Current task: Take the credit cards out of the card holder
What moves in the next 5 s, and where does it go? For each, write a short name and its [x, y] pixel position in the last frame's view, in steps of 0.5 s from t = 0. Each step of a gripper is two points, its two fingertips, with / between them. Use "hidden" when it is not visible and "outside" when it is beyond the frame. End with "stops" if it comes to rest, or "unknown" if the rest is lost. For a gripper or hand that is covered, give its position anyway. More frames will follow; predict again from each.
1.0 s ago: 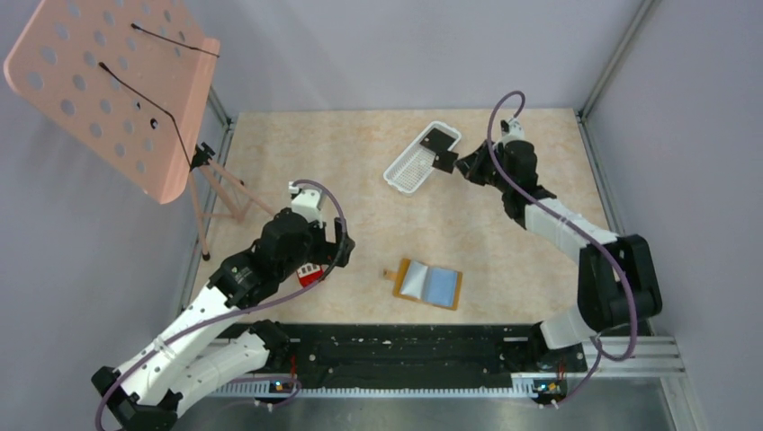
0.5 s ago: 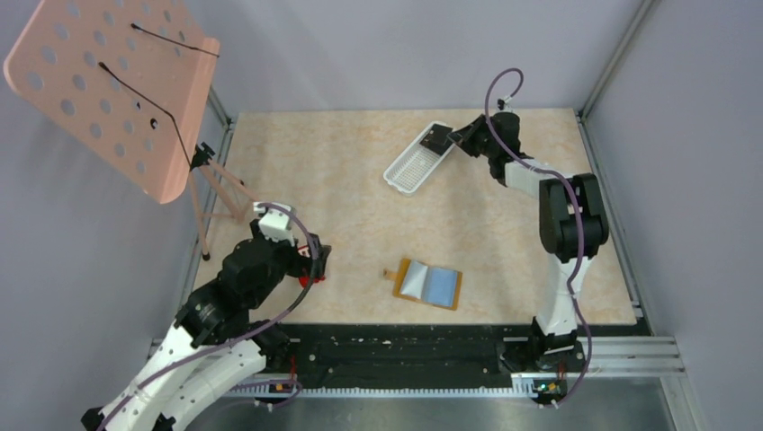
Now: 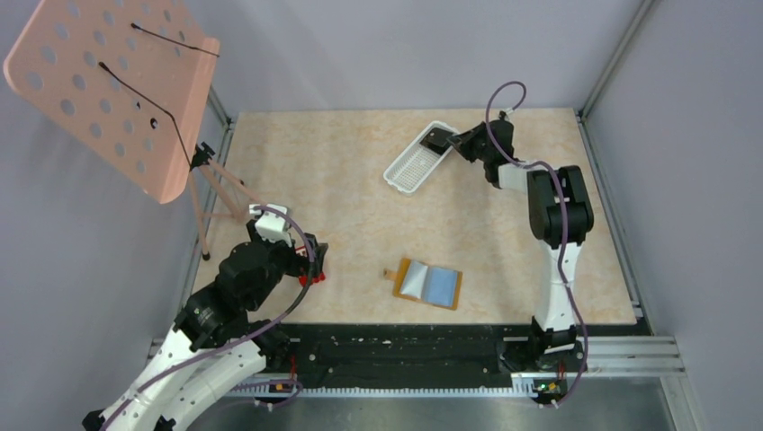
robot's right gripper: [449, 138]/[449, 138] [452, 139]/[453, 141] [452, 134]/[453, 136] [437, 133]/[437, 133] [418, 147]/[418, 147] [421, 152]/[421, 152] [425, 146]/[425, 146] stops

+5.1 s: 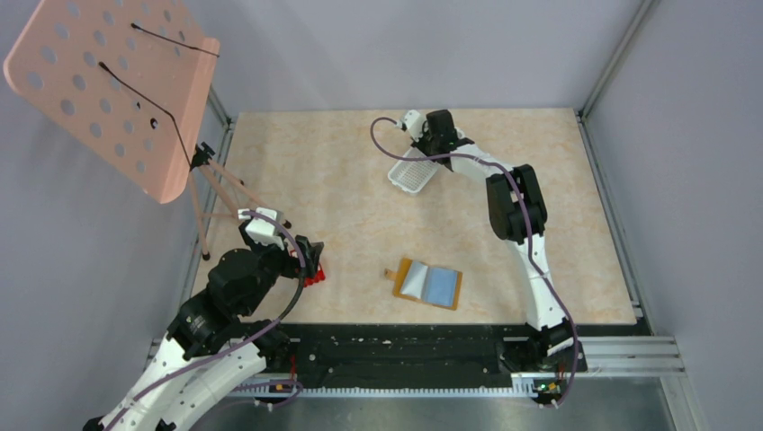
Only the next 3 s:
robot's left gripper: [286, 235]/[321, 243] [286, 235]/[321, 243] [285, 234]/[320, 242] [285, 234]/[320, 242] [286, 234]/[321, 241] [289, 235]/[324, 242] [301, 239]/[334, 244]
robot's right gripper: [428, 147]/[428, 147] [429, 147]/[429, 147] [427, 144]/[427, 144] [438, 145]/[438, 145] [438, 147]/[438, 147] [437, 151]/[443, 147] [466, 210]/[498, 197]

